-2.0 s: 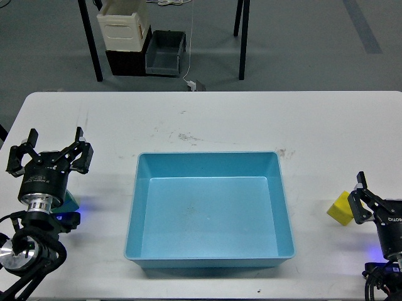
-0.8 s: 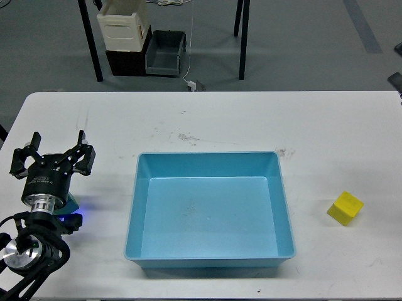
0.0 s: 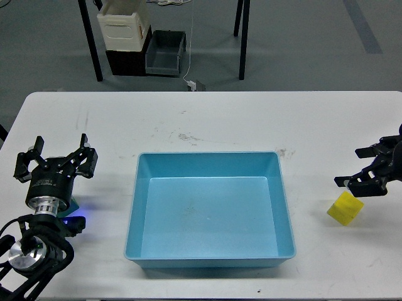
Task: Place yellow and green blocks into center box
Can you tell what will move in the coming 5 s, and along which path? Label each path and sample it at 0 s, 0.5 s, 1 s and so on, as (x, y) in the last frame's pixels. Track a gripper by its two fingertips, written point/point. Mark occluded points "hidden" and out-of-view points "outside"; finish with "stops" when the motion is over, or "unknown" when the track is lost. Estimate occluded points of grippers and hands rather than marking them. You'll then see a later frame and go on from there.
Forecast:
yellow block: (345, 208) (345, 208) (342, 185) (338, 162) (301, 134) (246, 187) (234, 216) (234, 220) stops
robot's left gripper: (47, 138)/(87, 136) (47, 138)/(88, 136) (46, 140)/(86, 138) (45, 140)/(85, 138) (40, 138)/(81, 136) (25, 123)/(68, 123) outside/(28, 88) (18, 27)/(40, 59) (55, 71)/(36, 76) (75, 171)/(52, 149) (66, 197)/(45, 175)
robot's right gripper: (341, 190)/(359, 165) (340, 219)/(356, 196) (339, 218)/(352, 198) (336, 205)/(338, 202) (283, 125)/(285, 122) (228, 199)/(231, 190) (224, 222)/(236, 194) (194, 139)/(213, 120) (269, 108)/(271, 118) outside/(378, 130) outside/(398, 139)

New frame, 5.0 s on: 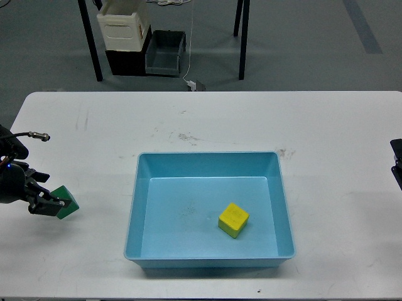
green block: (62, 202) (62, 202) (95, 189) (140, 170) (185, 150) (189, 195) (198, 212) stops
robot's left gripper: (67, 197)/(45, 174) (75, 203)/(57, 184) (68, 201)/(63, 196) (97, 111)/(91, 107) (194, 157)/(191, 148) (193, 211)/(186, 181) (215, 182)/(201, 154) (191, 81)/(186, 104) (110, 72)/(139, 108) (50, 109)/(91, 117) (63, 133)/(101, 135)
robot's right gripper: outside/(398, 139) outside/(399, 144) outside/(399, 145) outside/(400, 150) outside/(396, 153) outside/(398, 151) outside/(392, 141) (377, 96)/(344, 121) (384, 116)/(337, 132) (394, 147)/(348, 153) (392, 158)/(346, 162)

